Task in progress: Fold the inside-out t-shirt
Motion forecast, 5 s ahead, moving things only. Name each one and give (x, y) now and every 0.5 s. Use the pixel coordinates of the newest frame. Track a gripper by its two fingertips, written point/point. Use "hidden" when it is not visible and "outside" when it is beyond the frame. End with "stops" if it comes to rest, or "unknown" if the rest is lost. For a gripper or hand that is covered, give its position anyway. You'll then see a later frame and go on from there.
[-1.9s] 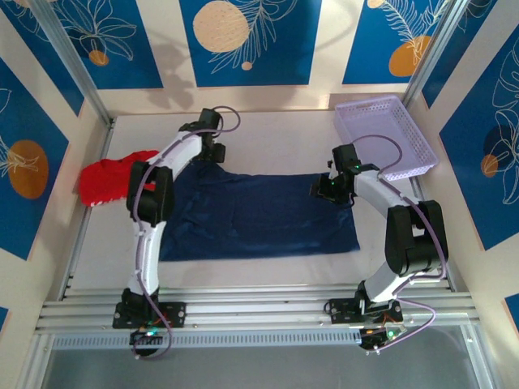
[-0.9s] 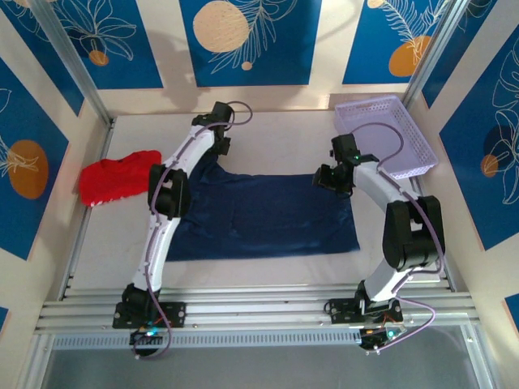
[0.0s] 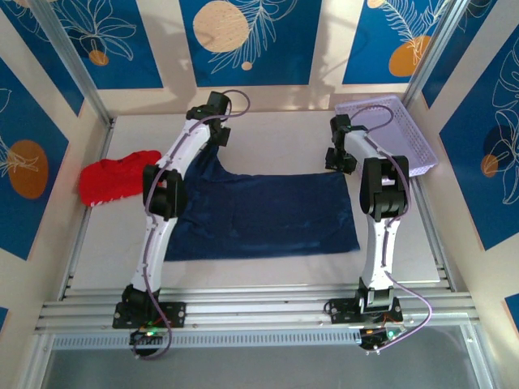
navy blue t-shirt: (253, 212) (253, 212) (253, 212) (253, 212) (253, 213) (254, 213) (254, 214) (255, 218) (256, 222) stops
robot's left gripper: (215, 139)/(215, 139) (216, 139)/(216, 139) (215, 136)/(215, 136) (214, 138)/(214, 138) (214, 140)/(214, 140) (212, 133)/(212, 133) (200, 142)/(200, 142) (184, 169)/(184, 169) (185, 186)/(185, 186) (182, 197)/(182, 197) (180, 219)/(180, 219)
robot's right gripper: (334, 169)/(344, 171) (339, 170)/(339, 170) (335, 170)/(344, 172) (334, 172)/(343, 173) (336, 172)/(338, 173) (336, 171)/(336, 171) (340, 167)/(340, 167) (345, 181)/(345, 181) (349, 188)/(349, 188) (350, 197)/(351, 197) (347, 210)/(351, 210)

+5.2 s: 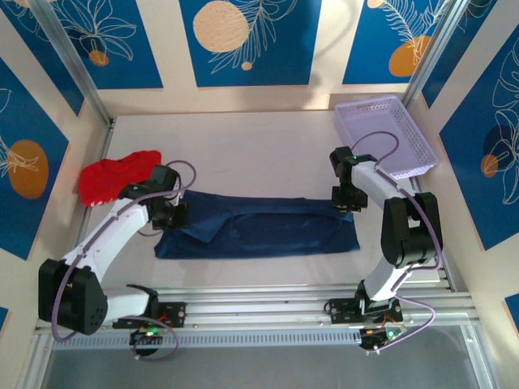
robot's left gripper: (181, 223)/(181, 223) (183, 227)/(183, 227) (185, 226)/(185, 226) (185, 226)/(185, 226) (184, 226)/(184, 226) (179, 237)/(185, 235) (176, 225)/(190, 221) (184, 223)/(196, 219) (158, 220)/(182, 211) (161, 227)/(186, 217) (169, 227)/(190, 220)
robot's right gripper: (346, 209)/(353, 210) (301, 200)/(314, 198) (212, 244)/(227, 229) (205, 237)/(219, 222) (216, 230)/(219, 227) (219, 238)/(222, 234) (219, 239)/(227, 229) (220, 235)/(223, 233) (227, 230)/(234, 226) (240, 219)/(248, 217) (240, 217)/(249, 215)

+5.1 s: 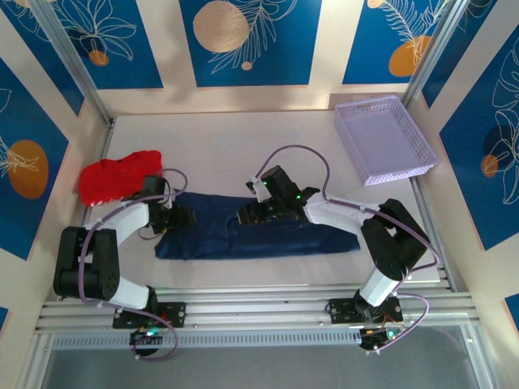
navy blue t-shirt: (256, 226) (258, 226) (258, 225) (238, 223) (211, 222) (204, 221) (202, 221) (201, 221) (205, 221) (216, 222) (227, 223)
robot's left gripper: (172, 227)/(191, 221) (188, 227)/(197, 224) (195, 224)/(196, 224) (175, 213)/(175, 213) (141, 203)/(142, 203) (138, 200)/(138, 200) (137, 199)/(137, 199) (135, 195)/(135, 195) (142, 195)/(142, 195) (174, 194)/(174, 194) (204, 195)/(204, 195)
robot's right gripper: (240, 217)/(249, 215) (239, 220)/(248, 218) (240, 221)/(249, 219) (266, 195)/(284, 193) (277, 203)/(295, 205) (255, 215)/(267, 215) (261, 210)/(274, 210) (267, 217)/(277, 218) (267, 223)/(277, 224) stops

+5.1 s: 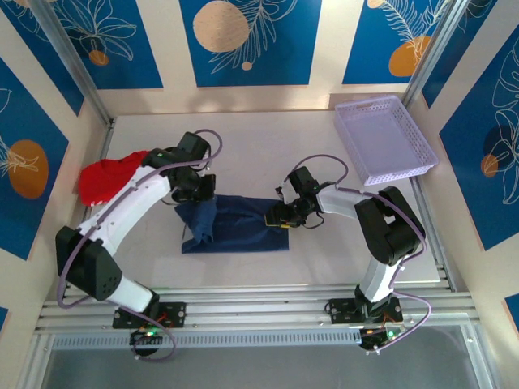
navy blue t-shirt: (230, 223) (233, 223) (237, 223) (240, 221) stops
robot's left gripper: (209, 196)/(209, 196) (223, 199)/(224, 199) (234, 202)/(234, 202) (277, 204)/(294, 204) (223, 204)/(242, 202) (229, 231)/(246, 227) (266, 229)/(271, 229) (296, 230)/(308, 232) (243, 191)/(258, 189) (253, 181)/(269, 181) (247, 182)/(264, 184)
robot's right gripper: (267, 223)/(276, 224) (267, 223)/(276, 224) (267, 223)/(277, 224) (304, 206)/(317, 211) (283, 207)/(302, 210) (262, 192)/(274, 195) (275, 186)/(276, 186) (286, 181)/(294, 183) (287, 225)/(298, 229) (287, 238)/(288, 238) (288, 245)/(288, 245)

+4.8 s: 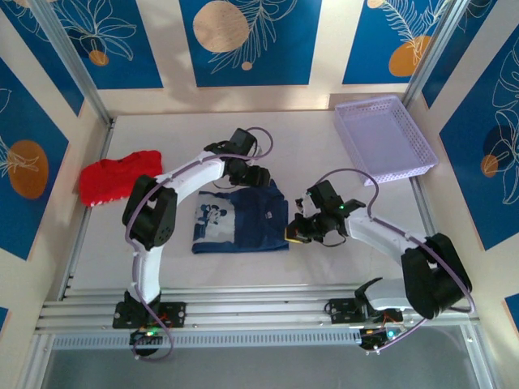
navy blue t-shirt: (242, 220) (243, 221) (243, 221) (243, 221) (245, 221) (248, 220) (250, 217) (253, 214) (259, 216) stops
robot's left gripper: (249, 182)/(265, 183) (242, 181)/(259, 184) (210, 205)/(229, 206) (207, 206)/(227, 207) (207, 211)/(226, 212) (207, 223)/(226, 224) (214, 200)/(232, 200) (210, 221)/(228, 221) (233, 212)/(251, 212) (229, 172)/(248, 172) (238, 176)/(252, 176)
robot's right gripper: (287, 237)/(287, 237) (291, 248)/(298, 250) (286, 203)/(294, 206) (278, 194)/(282, 195) (289, 189)/(289, 189) (295, 196)/(300, 197) (275, 222)/(280, 222) (279, 199)/(283, 201) (273, 166)/(282, 167) (295, 181)/(311, 187) (287, 183)/(299, 188)

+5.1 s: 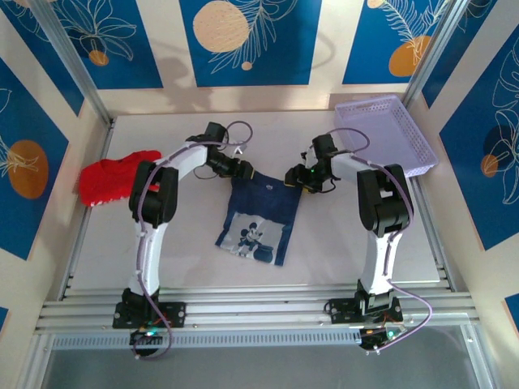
navy blue t-shirt: (260, 216) (260, 216) (265, 212) (268, 166) (265, 156) (262, 130) (259, 164) (259, 198) (261, 196) (261, 190) (261, 186)
robot's left gripper: (241, 177)/(253, 177) (247, 178)/(250, 178) (247, 176)/(247, 176) (238, 132)/(238, 132) (231, 121)/(231, 121) (231, 103)/(232, 103) (229, 151)/(229, 151) (231, 197)/(231, 197) (232, 181)/(232, 181) (233, 177)/(234, 177) (218, 172)/(236, 171)
robot's right gripper: (286, 183)/(297, 188) (288, 186)/(292, 187) (293, 176)/(294, 177) (297, 133)/(298, 133) (294, 121)/(296, 121) (288, 99)/(290, 98) (281, 140)/(282, 139) (282, 188)/(283, 188) (282, 171)/(283, 171) (278, 167)/(281, 168) (286, 157)/(298, 159)

